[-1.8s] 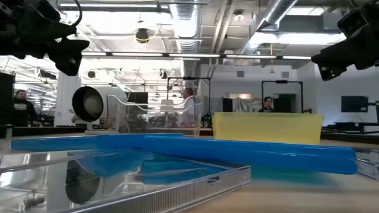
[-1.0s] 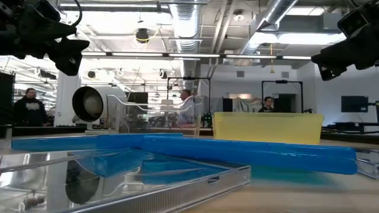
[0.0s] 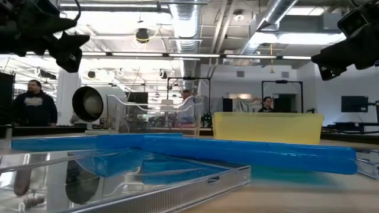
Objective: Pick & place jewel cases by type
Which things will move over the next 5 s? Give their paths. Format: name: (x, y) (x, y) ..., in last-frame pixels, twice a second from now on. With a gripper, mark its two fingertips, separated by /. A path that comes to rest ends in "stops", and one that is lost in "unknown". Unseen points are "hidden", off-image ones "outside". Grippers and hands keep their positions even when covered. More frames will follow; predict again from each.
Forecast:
robot's left gripper: (88, 38)/(77, 26) (89, 25)/(78, 13) outside (126, 2)/outside (98, 50)/(77, 44) (73, 101)/(46, 108) (63, 136)/(36, 152) (68, 130)/(45, 146) (69, 130)/(47, 146) (67, 132)/(44, 148) (66, 135)/(43, 151)
robot's right gripper: (321, 54)/(313, 59) (318, 8)/(311, 16) outside outside (277, 7)/(270, 14) (236, 19)/(230, 26) (197, 56)/(194, 61) (186, 69)/(185, 74) (183, 93)/(185, 97) (175, 119)/(178, 121) (172, 123)/(175, 125)

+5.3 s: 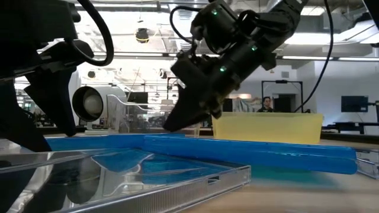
blue translucent disc case: (104, 142) (104, 142) (104, 142) (107, 142) (110, 143) (114, 135) (119, 125) (124, 111) (129, 96) (132, 84) (134, 73)
robot's left gripper: (68, 136)/(46, 151) (67, 137)/(45, 152) (73, 137)/(54, 151) (81, 134)/(64, 149) (85, 136)/(69, 150) (97, 122)/(84, 136) (96, 120)/(90, 127) (98, 112)/(95, 116) (106, 92)/(103, 96) (116, 66)/(115, 68) (119, 61)/(119, 62)
robot's right gripper: (166, 128)/(170, 129) (168, 131)/(172, 133) (168, 132)/(172, 133) (170, 134)/(174, 136) (170, 134)/(173, 136) (173, 137)/(176, 139) (173, 137)/(176, 139) (175, 131)/(178, 133) (193, 107)/(196, 107) (204, 80)/(206, 80) (220, 71)/(222, 71)

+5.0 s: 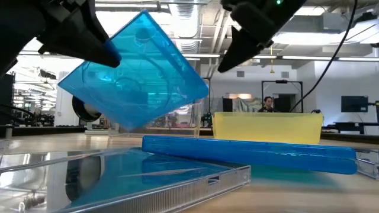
blue translucent disc case: (134, 73) (144, 48) (150, 30) (151, 17) (184, 9) (234, 17) (243, 37) (198, 43) (165, 56) (155, 75) (152, 89)
robot's left gripper: (119, 61)/(119, 62) (130, 33)/(131, 35) (133, 3)/(134, 4) outside outside outside (228, 19)/(228, 20) (184, 18)/(185, 19) (162, 47)/(162, 47) (155, 63)/(155, 64) (152, 76)/(152, 76)
robot's right gripper: (220, 71)/(222, 71) (243, 62)/(246, 61) (271, 38)/(273, 38) (297, 18)/(299, 19) (313, 12)/(313, 13) outside outside outside outside outside outside

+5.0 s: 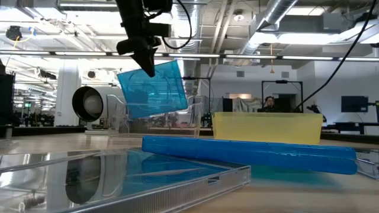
blue translucent disc case: (152, 89) (154, 99) (154, 101) (155, 101) (155, 102) (151, 107) (149, 111) (148, 113) (150, 119) (148, 128) (147, 134)
robot's left gripper: (152, 76)/(152, 76) (157, 85)/(156, 85) (157, 86)/(157, 86) (157, 85)/(156, 85) (158, 86)/(158, 85) (157, 94)/(156, 94) (150, 96)/(149, 95) (155, 99)/(154, 98) (161, 101)/(159, 100) stops

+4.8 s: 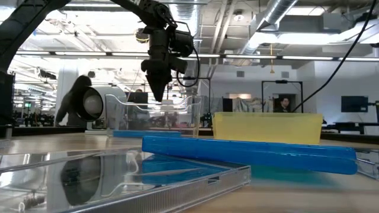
robot's left gripper: (159, 101)/(157, 101) (173, 79)/(172, 79) (176, 6)/outside (156, 1)/outside (127, 3)/outside (40, 61)/(25, 48) outside outside outside outside outside
robot's right gripper: outside outside (355, 6)/(350, 9) (343, 1)/(335, 5) (319, 28)/(312, 30) (297, 47)/(290, 47) (292, 49)/(286, 49) (277, 57)/(272, 57) stops

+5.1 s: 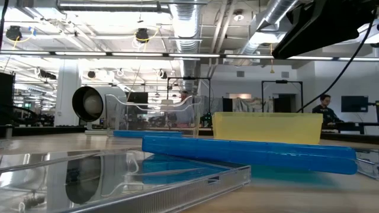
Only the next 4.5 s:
clear jewel case: (2, 144) (12, 145) (21, 146) (37, 147) (61, 146) (68, 146) (69, 146) (71, 146) stops
robot's left gripper: outside outside outside outside (2, 141)/outside (9, 144)/outside (14, 143)/(0, 147) (20, 142)/(7, 146) stops
robot's right gripper: (279, 56)/(274, 56) (263, 41)/(258, 45) (214, 26)/(213, 37) (181, 55)/(182, 67) (175, 94)/(179, 103) (145, 94)/(150, 103) (145, 94)/(148, 100) (146, 99)/(149, 104) (142, 92)/(154, 112) (126, 110)/(142, 131)

